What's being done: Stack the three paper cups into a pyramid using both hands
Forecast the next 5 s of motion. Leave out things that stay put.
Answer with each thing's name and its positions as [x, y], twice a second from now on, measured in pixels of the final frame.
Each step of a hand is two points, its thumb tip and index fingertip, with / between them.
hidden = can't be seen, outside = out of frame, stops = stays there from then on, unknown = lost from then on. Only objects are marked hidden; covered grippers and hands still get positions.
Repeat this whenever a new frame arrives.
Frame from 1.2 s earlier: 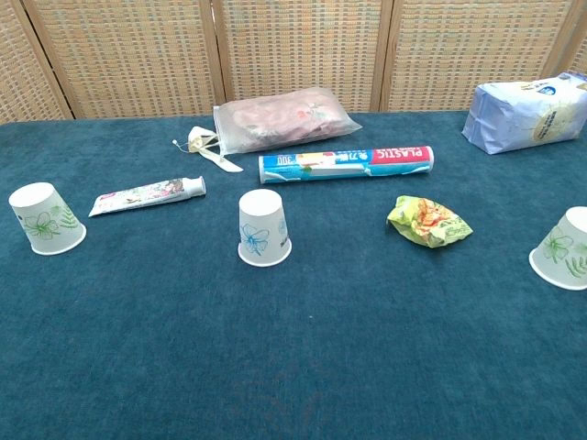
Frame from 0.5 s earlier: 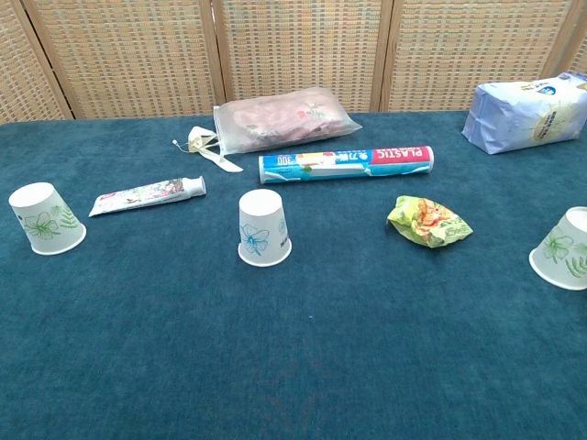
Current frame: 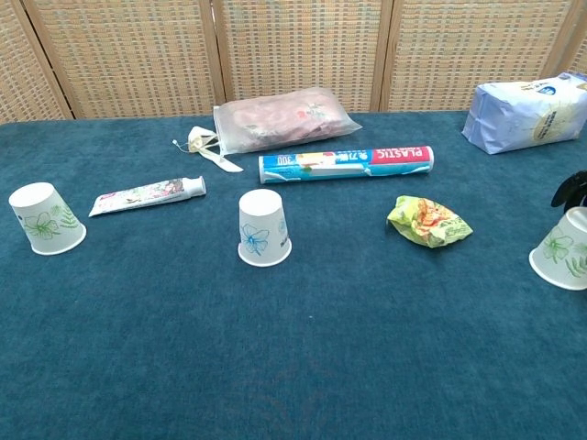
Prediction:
white paper cup with green flower print: [569, 249] [566, 247] [500, 212] [383, 218] [343, 214] [329, 222] [329, 228] stops
left robot hand: outside outside outside outside outside outside outside outside outside [10, 225]/[43, 155] [36, 222]/[54, 183]
right robot hand: [585, 249]/[553, 205] [575, 251]/[555, 222] [504, 217]/[480, 186] [382, 224]/[361, 194] [337, 219]/[320, 191] [321, 228]/[306, 201] [333, 227]/[291, 154] [453, 160]/[396, 61] outside outside outside

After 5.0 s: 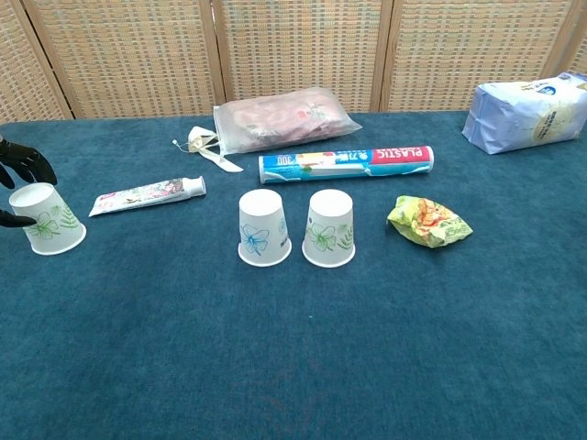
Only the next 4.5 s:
white paper cup with green flower print: [47, 219] [44, 221] [67, 195] [168, 128] [257, 145] [282, 171] [297, 175] stops
left robot hand: [36, 222]/[54, 183] [43, 221]/[56, 190] [64, 191]/[78, 163] [163, 123]/[182, 90] [259, 140]/[281, 111] [289, 169]/[308, 142] [303, 175]/[324, 146] [290, 166]/[318, 125] [234, 112]/[278, 27] outside

